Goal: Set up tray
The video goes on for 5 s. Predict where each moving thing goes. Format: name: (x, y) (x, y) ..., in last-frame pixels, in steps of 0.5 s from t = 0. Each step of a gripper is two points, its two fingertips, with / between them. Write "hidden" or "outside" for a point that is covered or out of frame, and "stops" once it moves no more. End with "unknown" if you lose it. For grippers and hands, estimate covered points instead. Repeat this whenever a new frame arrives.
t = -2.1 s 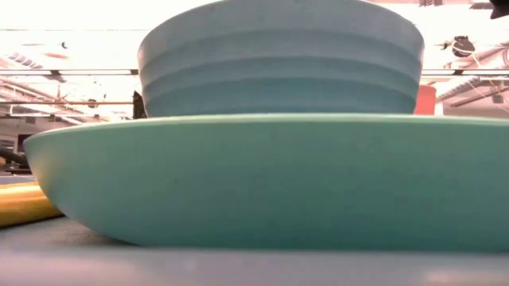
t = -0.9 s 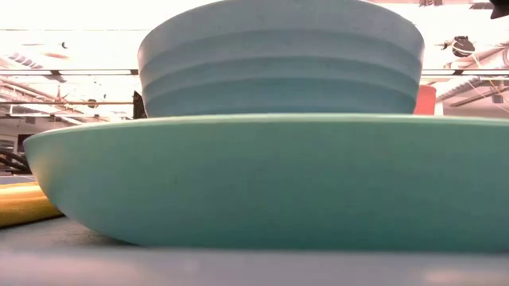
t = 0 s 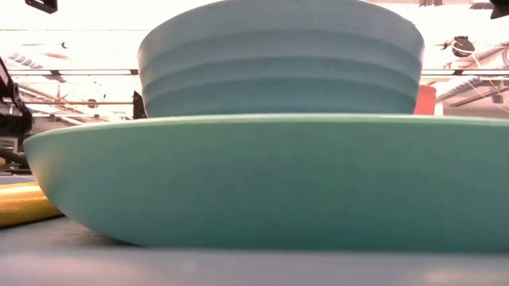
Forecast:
robot's right gripper: outside outside outside outside outside outside outside outside outside (449, 86)/(446, 87) (486, 13)/(482, 14)

